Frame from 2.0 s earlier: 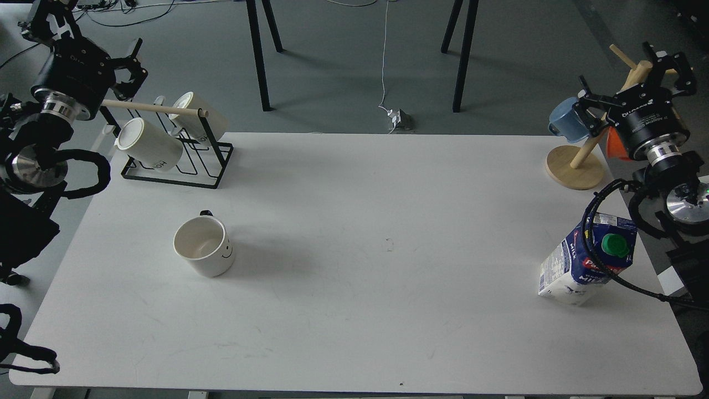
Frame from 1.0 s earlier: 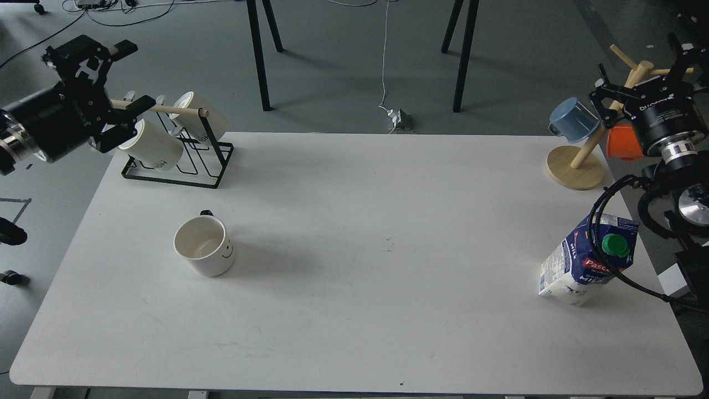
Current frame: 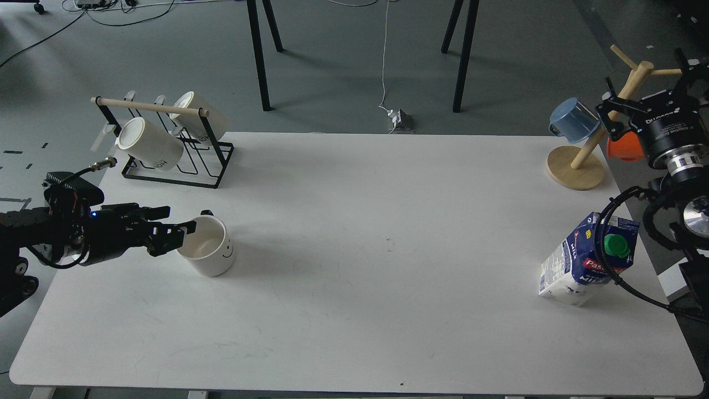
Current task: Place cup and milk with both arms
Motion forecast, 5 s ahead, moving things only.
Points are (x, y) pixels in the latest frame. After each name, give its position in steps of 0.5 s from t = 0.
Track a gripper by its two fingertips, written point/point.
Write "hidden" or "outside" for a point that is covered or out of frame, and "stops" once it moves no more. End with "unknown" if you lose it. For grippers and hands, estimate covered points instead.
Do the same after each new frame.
white smiley mug with black handle: (204, 245) (203, 245) (207, 246) (269, 232) (366, 252) (391, 278) (377, 274) (367, 269) stops
robot's left gripper: (189, 227)/(164, 214) (187, 233)/(167, 226) (185, 242)/(182, 241) (235, 212)/(233, 211) (364, 238)/(362, 236) (387, 257)/(385, 254) (368, 261)/(360, 252) (365, 236)/(346, 219) (356, 106)/(329, 114) outside/(246, 22) outside/(187, 34)
robot's right gripper: (670, 58)/(607, 83) (670, 63)/(607, 87) (671, 63)/(607, 87) (679, 65)/(615, 90) (696, 69)/(630, 93) (697, 76)/(632, 100) (696, 76)/(631, 100) (697, 76)/(632, 99) outside/(681, 107) outside/(675, 192) (696, 323)/(634, 326)

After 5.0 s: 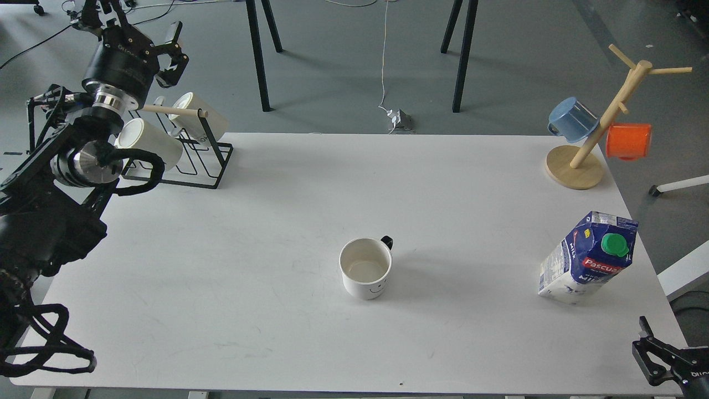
blue and white milk carton with green cap: (586, 258) (586, 258) (586, 258) (586, 258) (590, 255) (590, 254) (589, 251) (569, 238) (467, 227) (422, 238) (423, 253)
robot's left gripper: outside/(187, 34) (149, 2)/(194, 46) (144, 4)/(189, 48) (137, 8)/(185, 50) (135, 10)/(183, 52) (135, 10)/(182, 52) (132, 15)/(178, 56) (131, 15)/(177, 56) (112, 13)/(160, 55) (102, 27)/(148, 67) (99, 27)/(145, 67)
robot's right gripper: (694, 324)/(632, 327) (634, 306)/(579, 310) (622, 290)/(568, 294) (619, 281)/(568, 286) (623, 277)/(572, 281) (607, 280)/(557, 282) (607, 268)/(572, 268) (592, 250)/(561, 251) (482, 233)/(454, 242) (436, 247)/(409, 261) (439, 262)/(399, 283)

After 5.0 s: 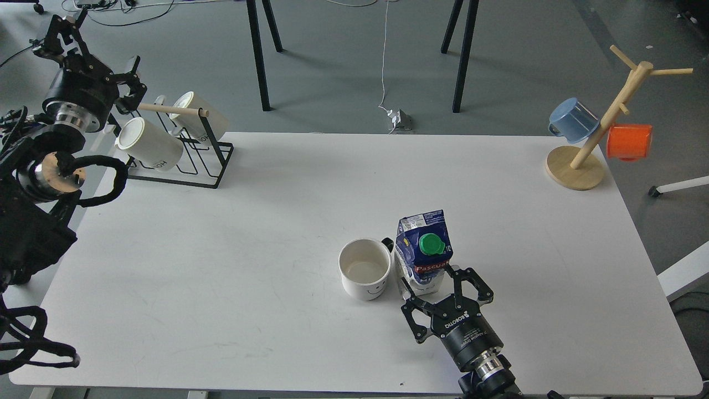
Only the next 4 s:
robot's left gripper: (98, 27)/(145, 67) (98, 24)/(145, 65) (99, 22)/(146, 63) (102, 7)/(151, 49) (107, 10)/(157, 52) (112, 11)/(161, 52) (123, 16)/(171, 56) stops
robot's right gripper: (441, 262)/(399, 284) (444, 262)/(401, 285) (463, 283)/(419, 307) (628, 225)/(574, 250) (690, 73)/(624, 105) outside/(660, 55) outside/(642, 47) (683, 12)/(617, 47) (691, 15)/(624, 49)

